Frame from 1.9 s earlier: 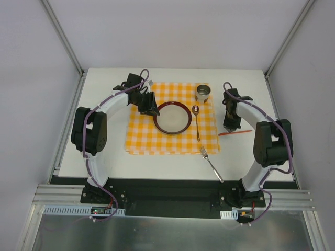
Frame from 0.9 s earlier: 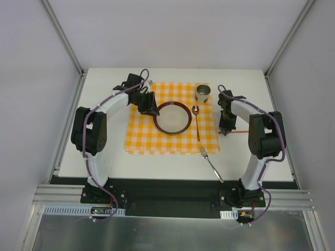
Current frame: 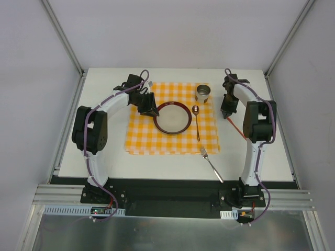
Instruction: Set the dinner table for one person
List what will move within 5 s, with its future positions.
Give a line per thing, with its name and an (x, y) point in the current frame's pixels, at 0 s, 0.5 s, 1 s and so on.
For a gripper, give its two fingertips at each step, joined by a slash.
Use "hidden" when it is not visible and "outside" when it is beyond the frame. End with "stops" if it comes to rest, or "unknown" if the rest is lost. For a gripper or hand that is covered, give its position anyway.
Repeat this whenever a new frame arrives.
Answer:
robot's right gripper: (226, 118)/(226, 118) (233, 115)/(233, 115) (235, 110)/(238, 111) (235, 126)/(241, 128) (235, 133)/(242, 135) (237, 134)/(243, 136) (233, 131)/(238, 132) (227, 131)/(227, 131) (226, 123)/(226, 123) (232, 119)/(232, 119) (235, 117)/(235, 117)

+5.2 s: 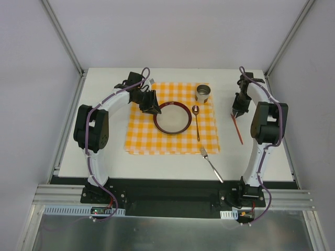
robot's right gripper: (235, 117)/(236, 117) (239, 116)/(245, 118) (235, 130)/(241, 132) (235, 132)/(241, 134) (235, 133)/(241, 135) (235, 131)/(241, 132) (235, 132)/(241, 133) (236, 134)/(240, 135) (236, 137)/(241, 138) stops

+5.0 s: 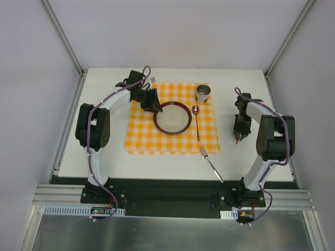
orange plastic knife: (240, 129) (240, 129) (234, 127) (222, 123) (209, 118) (205, 121) stops
robot's right gripper: (237, 138)/(240, 139) (238, 137)/(238, 137) (237, 136)/(237, 136) (223, 129)/(223, 129) (210, 127)/(210, 127) (205, 129)/(205, 129) (204, 130)/(206, 130) (205, 129)/(210, 129) (208, 131)/(213, 131) (205, 148)/(210, 148) (199, 156)/(205, 155)

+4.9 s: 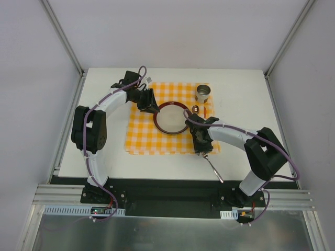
silver fork: (211, 164) (211, 165) (211, 165) (210, 165) (209, 166) (206, 164) (206, 164) (207, 166) (210, 165) (216, 161) (210, 157)
robot's right gripper: (199, 154)/(204, 153) (200, 156)/(207, 155) (202, 155)/(209, 154) (203, 155)/(204, 154) (203, 154)/(204, 154) (197, 147)/(197, 147) (199, 144)/(205, 143) (203, 150)/(212, 148) (204, 149)/(208, 149) (207, 149)/(207, 149) (201, 140)/(201, 140)

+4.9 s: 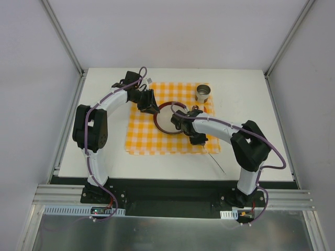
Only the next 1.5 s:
silver fork: (214, 158) (201, 152) (180, 147) (168, 145)
robot's right gripper: (204, 144)/(204, 144) (190, 137)/(190, 137) (170, 134)/(170, 134) (152, 126)/(152, 126)

